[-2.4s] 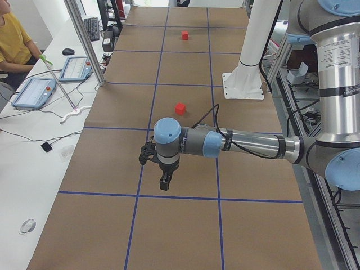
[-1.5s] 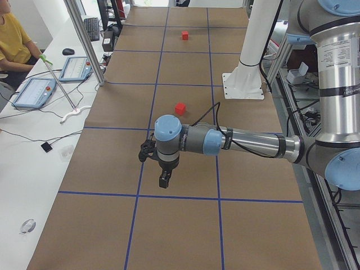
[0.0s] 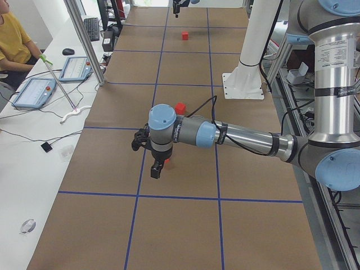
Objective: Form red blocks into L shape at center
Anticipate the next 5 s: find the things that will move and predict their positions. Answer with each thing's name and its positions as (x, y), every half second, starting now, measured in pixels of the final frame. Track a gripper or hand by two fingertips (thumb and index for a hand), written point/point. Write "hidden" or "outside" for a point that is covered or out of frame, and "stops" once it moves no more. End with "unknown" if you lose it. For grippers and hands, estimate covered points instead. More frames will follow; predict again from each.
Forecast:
red cube: (185, 35) (185, 35) (185, 36) (184, 36) (184, 37) (181, 41) (176, 49) (174, 59) (179, 75) (182, 80) (184, 81)
robot's right gripper: (176, 18)/(174, 14) (181, 30)/(180, 25) (185, 34)/(184, 30) (187, 37)/(185, 32) (186, 37)/(185, 34) (177, 39)/(177, 36) (172, 45)/(171, 41) (175, 64)/(175, 61) (180, 79)/(180, 74) (185, 83)/(186, 79) (186, 84)/(187, 80)

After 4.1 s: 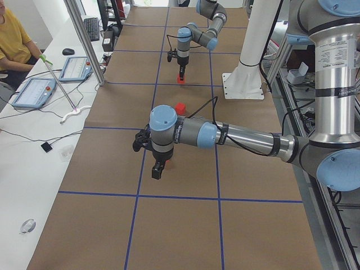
human hand on the left: (37, 66)/(40, 69) (37, 66)/(40, 69) (37, 66)/(40, 69) (37, 66)/(40, 69) (37, 66)/(40, 69) (39, 58)/(42, 61) (28, 40)/(31, 40) (8, 16)/(11, 12) (8, 16)/(11, 12) (8, 17)/(10, 13) (7, 19)/(9, 14)
robot's left gripper: (158, 177)/(166, 159) (158, 177)/(166, 160) (159, 178)/(167, 160) (159, 178)/(167, 160) (157, 176)/(165, 158) (138, 155)/(149, 140) (140, 130)/(152, 118) (160, 112)/(168, 101) (171, 111)/(177, 101) (176, 109)/(182, 100) (177, 112)/(182, 103)
robot's right gripper: (181, 81)/(182, 76) (186, 84)/(186, 79) (186, 84)/(187, 80) (186, 84)/(187, 78) (179, 75)/(181, 68) (163, 46)/(164, 40) (157, 21)/(157, 15) (162, 11)/(161, 6) (166, 10)/(164, 5) stops

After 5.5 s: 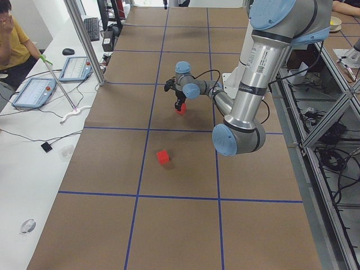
red cube: (181, 109) (178, 96) (176, 83) (176, 77) (176, 76) (176, 78) (177, 80) (177, 82) stops
human hand on the left: (6, 20)/(8, 15) (5, 18)/(7, 13) (4, 16)/(6, 11) (4, 16)/(5, 10) (3, 16)/(5, 11) (3, 17)/(5, 13) (8, 19)/(10, 15) (15, 22)/(18, 17) (23, 36)/(26, 34) (32, 55)/(35, 55) (37, 66)/(40, 69)
robot's left gripper: (179, 111)/(183, 105) (180, 105)/(183, 99) (176, 88)/(179, 82) (172, 76)/(173, 71) (174, 77)/(175, 73) (175, 80)/(177, 76) (176, 83)/(177, 78) stops

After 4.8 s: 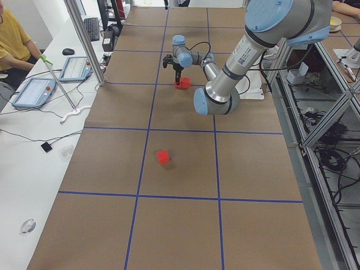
robot's left gripper: (178, 85)/(178, 80) (178, 85)/(179, 80) (179, 85)/(179, 80) (179, 85)/(180, 79) (178, 82)/(180, 74) (176, 89)/(181, 80) (162, 119)/(172, 110) (155, 141)/(169, 133) (151, 157)/(166, 150) stops

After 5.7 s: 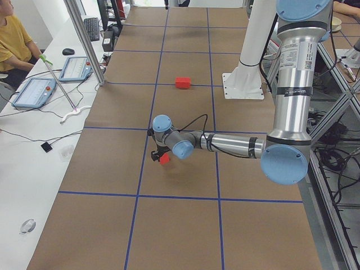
red cube: (164, 158) (165, 158) (161, 145) (156, 131) (151, 118) (152, 105) (153, 93) (157, 84) (166, 83) (173, 83) (177, 84)
robot's left gripper: (159, 160)/(172, 153) (161, 162)/(173, 155) (163, 161)/(173, 156) (158, 151)/(166, 146) (148, 124)/(156, 120) (141, 106)/(150, 104) (147, 94)/(156, 93) (152, 87)/(161, 86) (163, 87)/(172, 87) (169, 85)/(177, 87) (173, 87)/(181, 88)

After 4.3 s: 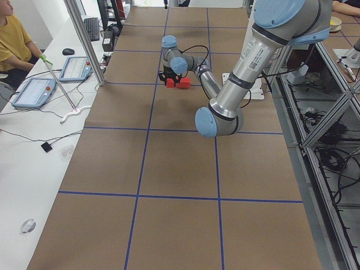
red cube: (170, 83) (176, 84) (178, 85) stops
robot's left gripper: (166, 86)/(174, 87) (172, 86)/(180, 87) (174, 88)/(182, 89) (176, 88)/(184, 89) (177, 89)/(184, 90) (176, 90)/(184, 91) (176, 90)/(183, 91) (176, 90)/(183, 91) (174, 89)/(184, 90) (172, 87)/(184, 89) (161, 84)/(174, 86)

